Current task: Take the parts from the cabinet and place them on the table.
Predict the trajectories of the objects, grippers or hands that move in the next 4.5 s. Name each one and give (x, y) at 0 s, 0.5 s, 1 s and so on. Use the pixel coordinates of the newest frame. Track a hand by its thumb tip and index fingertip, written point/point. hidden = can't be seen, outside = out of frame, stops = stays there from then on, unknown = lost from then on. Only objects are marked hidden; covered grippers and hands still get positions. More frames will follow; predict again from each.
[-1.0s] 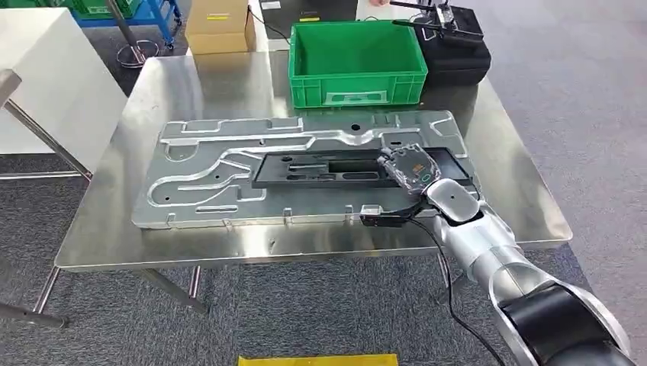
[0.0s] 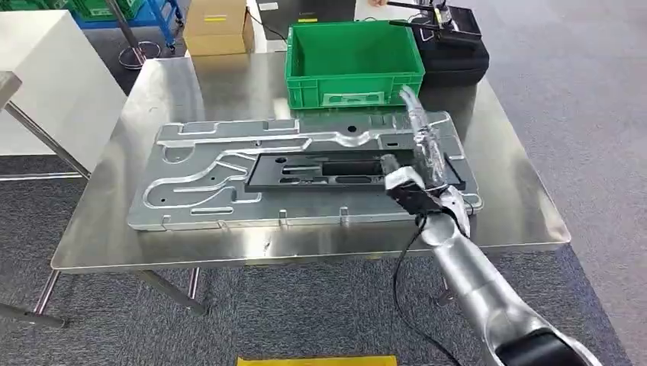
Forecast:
right robot hand: (387, 158)/(404, 90) (596, 265)/(629, 207) outside outside outside outside outside outside outside outside

